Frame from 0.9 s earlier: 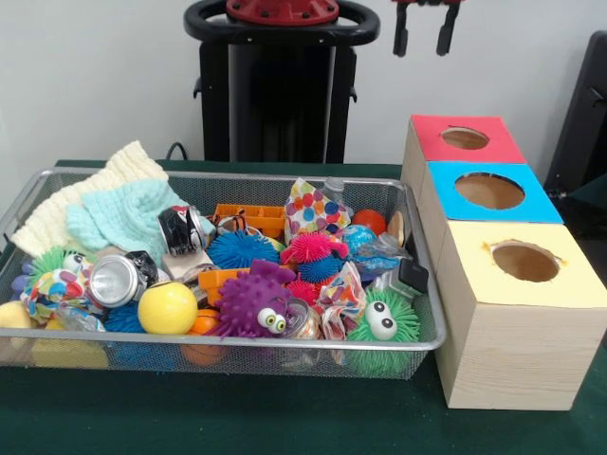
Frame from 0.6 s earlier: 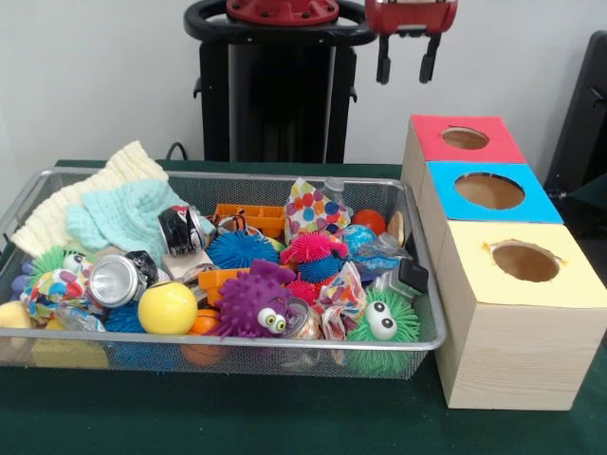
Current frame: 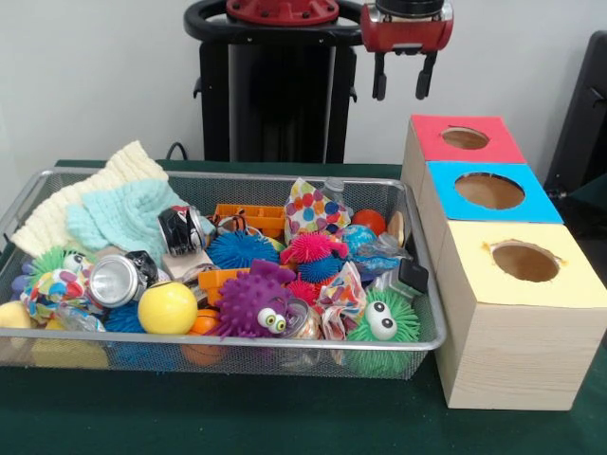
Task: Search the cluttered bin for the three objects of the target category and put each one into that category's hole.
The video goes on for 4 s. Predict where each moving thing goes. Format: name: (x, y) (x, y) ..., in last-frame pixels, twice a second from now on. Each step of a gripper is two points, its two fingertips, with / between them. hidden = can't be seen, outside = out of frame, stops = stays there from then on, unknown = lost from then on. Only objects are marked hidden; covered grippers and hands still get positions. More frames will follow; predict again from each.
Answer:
gripper: (411, 95)/(380, 97) (412, 97)/(381, 99) (418, 99)/(387, 102) (412, 105)/(381, 109) (373, 116)/(342, 119) (363, 125)/(332, 129) (409, 131)/(381, 136) (410, 136)/(382, 141) (386, 143)/(356, 147)

